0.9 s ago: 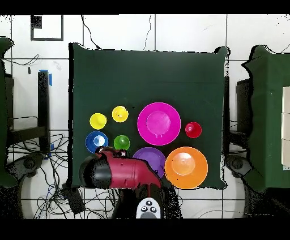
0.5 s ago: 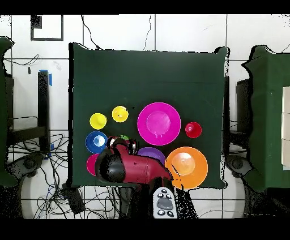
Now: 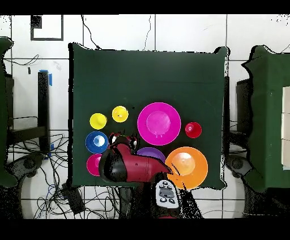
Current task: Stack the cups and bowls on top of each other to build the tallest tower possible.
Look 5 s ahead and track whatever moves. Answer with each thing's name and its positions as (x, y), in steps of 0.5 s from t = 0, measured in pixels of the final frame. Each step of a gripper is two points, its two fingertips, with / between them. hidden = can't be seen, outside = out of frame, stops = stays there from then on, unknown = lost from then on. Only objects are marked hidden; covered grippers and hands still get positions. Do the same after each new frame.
green cup: (122, 143) (122, 142) (122, 142) (125, 140) (130, 141) (133, 141) (132, 139) (133, 138) stops
gripper: (123, 131)/(132, 133) (122, 138)/(130, 139) (127, 138)/(136, 140) (132, 141)/(141, 143) (138, 147)/(146, 149) (140, 147)/(148, 148) (140, 146)/(148, 148) (137, 147)/(146, 149) (133, 149)/(142, 151) (133, 148)/(141, 149) (135, 145)/(143, 146)

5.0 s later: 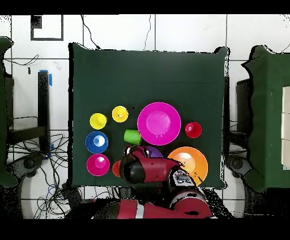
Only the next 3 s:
gripper: (134, 146)/(142, 147) (137, 144)/(145, 145) (137, 142)/(145, 143) (138, 140)/(147, 141) (137, 139)/(146, 139) (136, 139)/(145, 140) (137, 136)/(145, 137)

